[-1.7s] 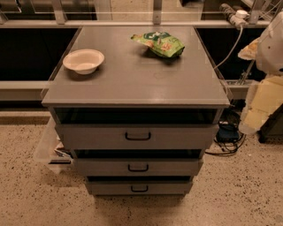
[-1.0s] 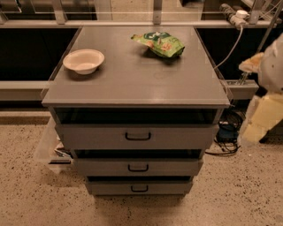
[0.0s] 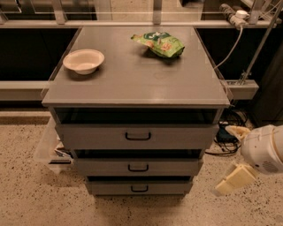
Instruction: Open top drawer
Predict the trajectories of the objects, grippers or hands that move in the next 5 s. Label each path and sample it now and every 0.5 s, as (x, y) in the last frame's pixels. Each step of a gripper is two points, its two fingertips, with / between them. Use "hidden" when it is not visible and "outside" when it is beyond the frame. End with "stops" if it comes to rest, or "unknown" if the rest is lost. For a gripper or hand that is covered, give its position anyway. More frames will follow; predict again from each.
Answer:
white gripper with yellow fingers: (226, 128)/(214, 193) (222, 131)/(205, 193) (210, 124)/(190, 181) (199, 116)/(178, 170) (193, 119)/(176, 164) (185, 131)/(178, 149) (176, 132)/(175, 139) (171, 130)/(170, 133) (170, 130)/(170, 133) (173, 126)/(169, 139) (182, 113)/(167, 156)

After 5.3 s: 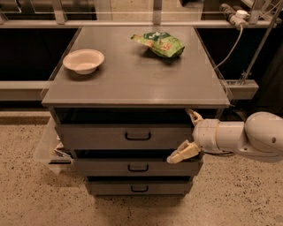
gray drawer with black handle: (137, 130) (137, 130) (137, 130) (137, 131) (137, 131) (137, 132) (137, 133) (137, 134) stops
white gripper with yellow fingers: (186, 109)/(168, 160) (181, 112)/(164, 161) (179, 113)/(163, 159) (179, 112)/(164, 157) (179, 111)/(165, 156) (180, 112)/(167, 156) (180, 116)/(170, 160) (183, 117)/(173, 162) (185, 119)/(175, 164) (187, 121)/(181, 168) (189, 126)/(194, 175)

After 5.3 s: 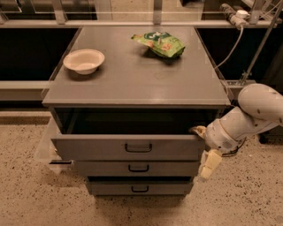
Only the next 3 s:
gray drawer with black handle: (138, 136) (137, 138) (137, 140) (137, 142) (137, 143) stops
white gripper with yellow fingers: (190, 130)/(202, 179) (190, 134)/(205, 183) (191, 137)/(206, 187) (192, 140)/(205, 192) (193, 141)/(201, 198) (198, 155)/(188, 219) (211, 165)/(191, 224)

